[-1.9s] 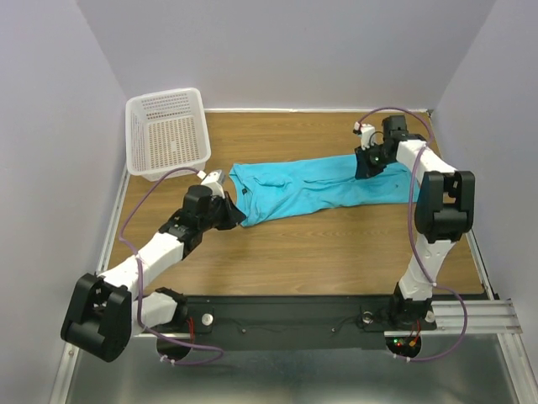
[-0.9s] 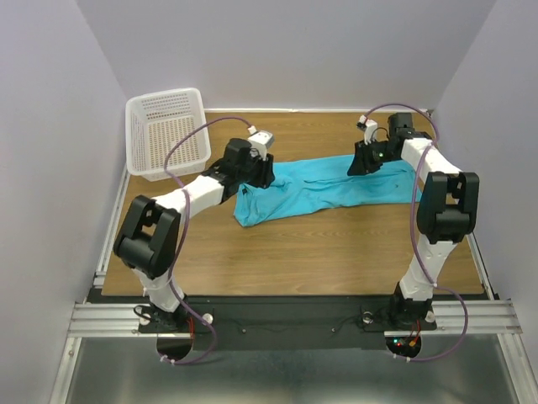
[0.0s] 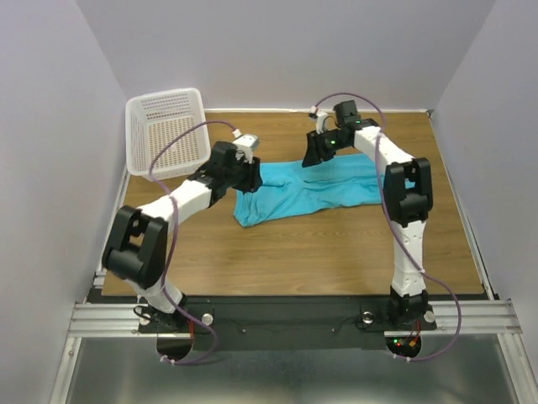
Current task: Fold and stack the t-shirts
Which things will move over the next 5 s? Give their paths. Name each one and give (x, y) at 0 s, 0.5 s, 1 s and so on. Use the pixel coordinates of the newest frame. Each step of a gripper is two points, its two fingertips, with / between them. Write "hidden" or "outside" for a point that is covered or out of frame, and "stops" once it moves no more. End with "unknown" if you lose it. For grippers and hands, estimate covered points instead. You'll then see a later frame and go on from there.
robot's left gripper: (253, 180)/(264, 183) (254, 197)/(263, 199) (256, 209)/(264, 210) (257, 215)/(264, 216) (256, 219)/(261, 219) (256, 219)/(261, 219) (256, 219)/(261, 219) (256, 207)/(263, 207) (244, 203)/(254, 204) (240, 217)/(250, 215) (240, 219)/(249, 215)
robot's right gripper: (303, 165)/(309, 163) (287, 171)/(293, 169) (288, 169)/(291, 168) (289, 169)/(289, 169) (296, 167)/(296, 167) (301, 163)/(301, 163) (305, 167)/(305, 167) (306, 155)/(316, 150) (398, 176)/(411, 176) (417, 192)/(430, 196) (413, 196)/(422, 200)

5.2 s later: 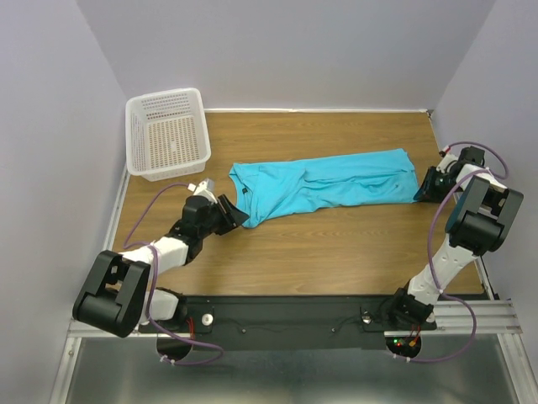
turquoise t-shirt: (323, 185) (323, 185) (323, 185) (323, 186) (323, 191) stops
robot's left gripper: (238, 219)/(247, 215) (237, 225)/(247, 221) (244, 222)/(247, 220) (242, 219)/(242, 219) (229, 219)/(229, 219) (223, 222)/(229, 220) (213, 203)/(229, 199) (224, 186)/(237, 183) (227, 182)/(239, 180) (235, 183)/(236, 183) (240, 167)/(240, 167)
robot's right gripper: (415, 198)/(418, 200) (417, 198)/(417, 198) (418, 197)/(418, 197) (422, 199)/(422, 199) (426, 202)/(426, 202) (424, 206)/(435, 208) (409, 183)/(417, 183) (403, 173)/(411, 174) (397, 169)/(406, 170) (403, 169)/(403, 169) (408, 168)/(408, 168)

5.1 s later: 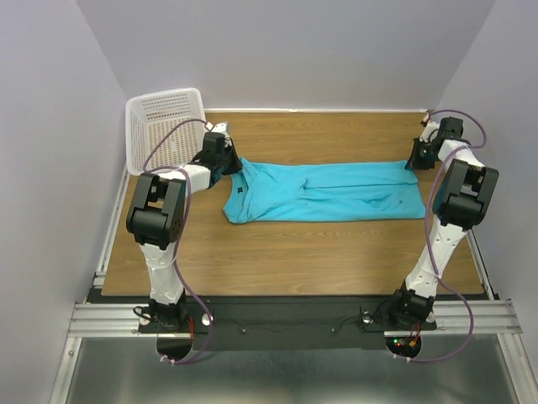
robot's left gripper: (241, 165)/(241, 165) (234, 172)/(236, 172) (229, 170)/(238, 168) (232, 164)/(244, 161) (239, 164)/(239, 164) (245, 147)/(245, 147) (256, 131)/(256, 131) (241, 112)/(254, 109) (193, 110)/(218, 108) (201, 188)/(222, 184) (205, 194)/(225, 190)
robot's right gripper: (408, 169)/(408, 169) (409, 168)/(409, 168) (409, 168)/(409, 168) (408, 168)/(408, 168) (408, 168)/(408, 168) (416, 179)/(416, 179) (424, 195)/(427, 196) (418, 166)/(441, 172) (369, 213)/(377, 198) (352, 236)/(356, 220) (345, 225)/(350, 212)

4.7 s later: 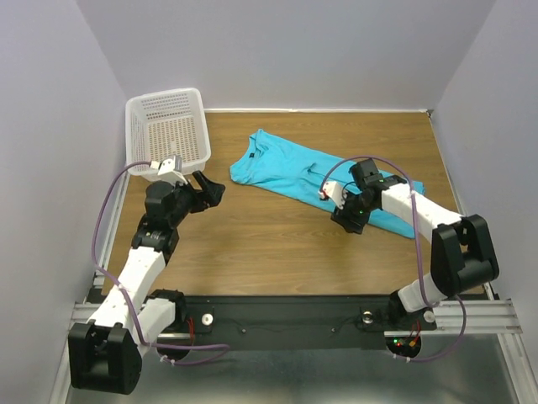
turquoise t-shirt: (326, 183) (326, 183) (326, 183) (326, 183) (325, 184) (319, 202) (314, 219) stops
robot's left gripper: (203, 191)/(223, 186) (206, 197)/(226, 192) (208, 200)/(227, 195) (208, 200)/(227, 195) (209, 200)/(228, 196) (211, 205)/(229, 200) (214, 213)/(232, 207) (219, 208)/(233, 201) (232, 186)/(247, 178) (231, 176)/(239, 171) (235, 161)/(239, 159)
robot's right gripper: (347, 231)/(352, 217) (344, 226)/(350, 214) (349, 222)/(351, 217) (351, 218)/(353, 214) (349, 217)/(349, 217) (320, 251)/(320, 251) (308, 205)/(313, 193) (316, 175)/(325, 171) (320, 179)/(329, 175) (329, 178)/(338, 175) (331, 182)/(339, 179)

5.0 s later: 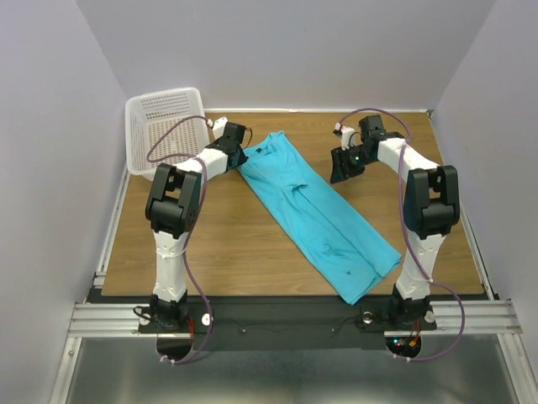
turquoise t-shirt: (316, 216) (306, 204) (304, 202) (302, 201) (301, 200) (301, 200) (301, 200) (300, 200) (299, 199) (297, 199) (295, 196)
robot's left gripper: (235, 162)/(239, 160) (235, 137)/(240, 135) (224, 121)/(238, 118) (203, 126)/(228, 124) (264, 234)/(282, 236) (294, 260)/(306, 282) (313, 270)/(321, 291) (323, 275)/(323, 275) (323, 278)/(323, 278) (322, 281)/(322, 281) (314, 274)/(314, 274)
robot's right gripper: (331, 182)/(339, 179) (333, 185)/(341, 182) (337, 186)/(346, 181) (351, 226)/(360, 219) (359, 244)/(365, 230) (360, 253)/(359, 237) (366, 250)/(366, 235) (365, 251)/(364, 236) (365, 268)/(360, 251) (361, 262)/(359, 256) (357, 256)/(357, 256)

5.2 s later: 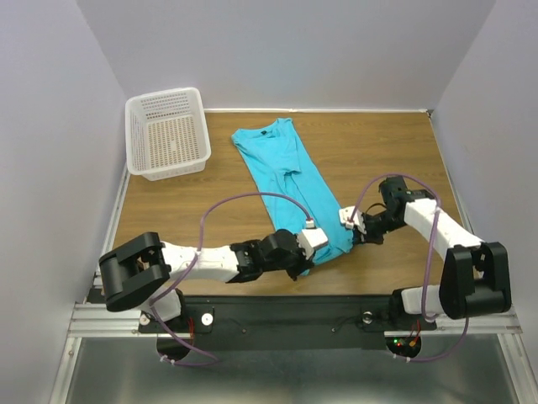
turquoise t-shirt: (293, 194) (292, 184) (289, 179) (286, 175) stops
robot's left gripper: (313, 264)/(313, 264) (298, 228)/(298, 228) (279, 199)/(279, 199) (274, 191)/(274, 191) (270, 182)/(270, 182) (266, 177)/(268, 179) (259, 159)/(265, 162) (238, 168)/(248, 171) (246, 197)/(255, 198) (252, 191)/(261, 192) (254, 188)/(262, 188)
robot's right gripper: (352, 244)/(352, 244) (335, 204)/(335, 204) (317, 185)/(317, 185) (312, 176)/(312, 176) (307, 168)/(307, 168) (305, 163)/(307, 160) (306, 162)/(311, 156) (303, 155)/(309, 149) (304, 162)/(310, 156) (304, 169)/(311, 163) (305, 167)/(305, 167)

